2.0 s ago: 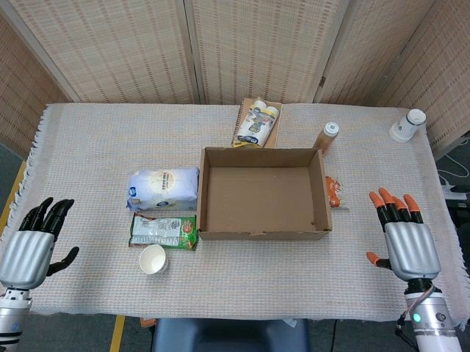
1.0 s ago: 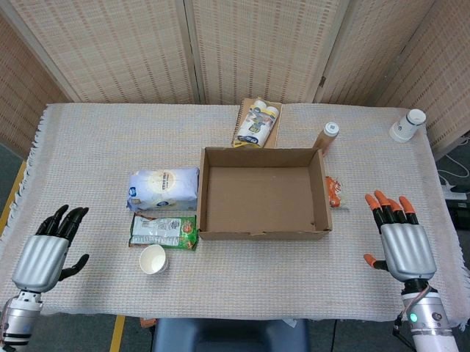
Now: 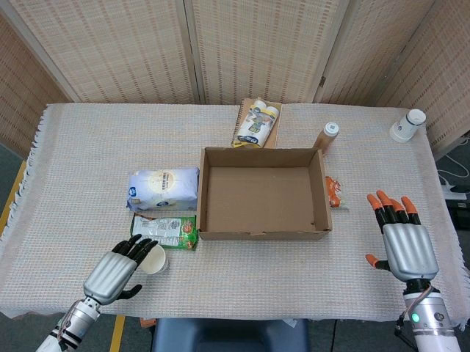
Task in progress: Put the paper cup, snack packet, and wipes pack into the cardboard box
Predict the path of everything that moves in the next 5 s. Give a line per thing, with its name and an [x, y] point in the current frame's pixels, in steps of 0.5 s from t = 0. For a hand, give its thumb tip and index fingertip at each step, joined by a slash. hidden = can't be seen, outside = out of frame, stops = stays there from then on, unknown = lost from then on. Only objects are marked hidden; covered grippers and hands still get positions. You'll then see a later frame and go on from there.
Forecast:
white paper cup: [154, 260] [154, 260] [154, 260] [154, 260] [154, 260] [154, 262] [148, 259] [145, 237] [178, 213] [218, 201] [241, 207]
left robot hand: [140, 286]/[157, 242] [143, 284]/[161, 241] [146, 282]/[163, 240] [148, 280]/[165, 242] [151, 279]/[166, 247] [151, 279]/[163, 253] [148, 275]/[159, 249] [143, 253]/[157, 223] [176, 230]/[191, 200] [217, 217]/[234, 185] [225, 218]/[248, 176]
right robot hand: [367, 256]/[369, 196] [368, 256]/[370, 195] [369, 255]/[371, 194] [369, 254]/[371, 194] [370, 254]/[372, 194] [370, 254]/[373, 194] [369, 253]/[372, 193] [369, 251]/[373, 191] [370, 249]/[376, 187] stops

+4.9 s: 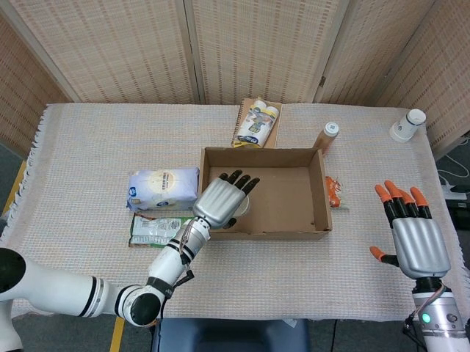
white paper cup: [236, 205] [258, 217] [267, 222] stops
green snack packet: [164, 232] [164, 232] [164, 232] [164, 232] [164, 232] [164, 232] [164, 231] [164, 229] [152, 228] [167, 203] [230, 193]
left robot hand: [235, 221]/[258, 180] [187, 207]/[207, 161] [146, 227]/[162, 184] [140, 252]/[153, 214] [150, 255]/[164, 218] [150, 251]/[164, 214] [151, 247]/[163, 214] [148, 246]/[159, 222] [136, 244]/[145, 220] [147, 222]/[159, 194] [207, 211]/[220, 183]

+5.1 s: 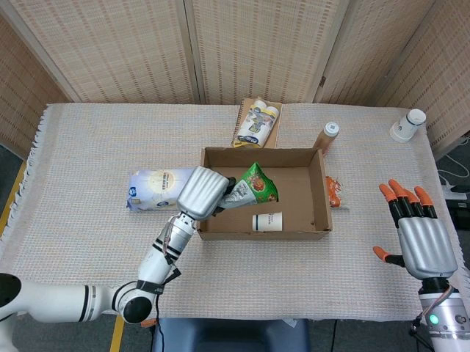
green snack packet: [245, 192] [266, 196] [256, 205] [256, 205] [256, 205] [256, 205] [256, 205] [256, 205] [256, 205] [256, 205] hidden
pale blue wipes pack: [163, 189] [163, 189] [163, 189] [163, 189] [163, 189] [163, 189] [162, 191] [164, 177] [202, 167] [259, 186] [279, 193]
left robot hand: [222, 209]/[234, 181] [249, 208]/[258, 183] [234, 202]/[250, 156] [170, 204]/[185, 161] [162, 209]/[175, 167] [157, 207]/[168, 167] [151, 205]/[158, 172] [151, 191]/[159, 155] [185, 185]/[194, 145] [236, 202]/[252, 160] [252, 208]/[272, 161]

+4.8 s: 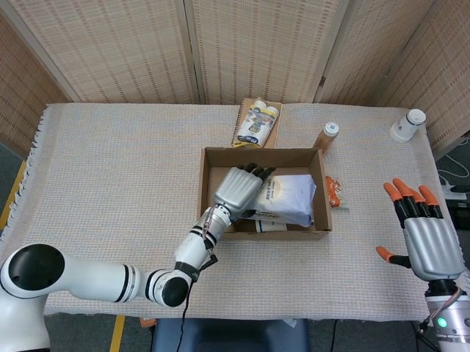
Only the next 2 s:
pale blue wipes pack: [278, 199] [281, 183] stops
left robot hand: [254, 213]/[275, 169] [249, 200]/[267, 150] [171, 189]/[183, 142] [106, 216]/[110, 169] [74, 249]/[72, 202]
right robot hand: [377, 248]/[385, 184] [375, 249]/[382, 186] [373, 250]/[379, 187] [369, 251]/[373, 188] [366, 253]/[369, 191]

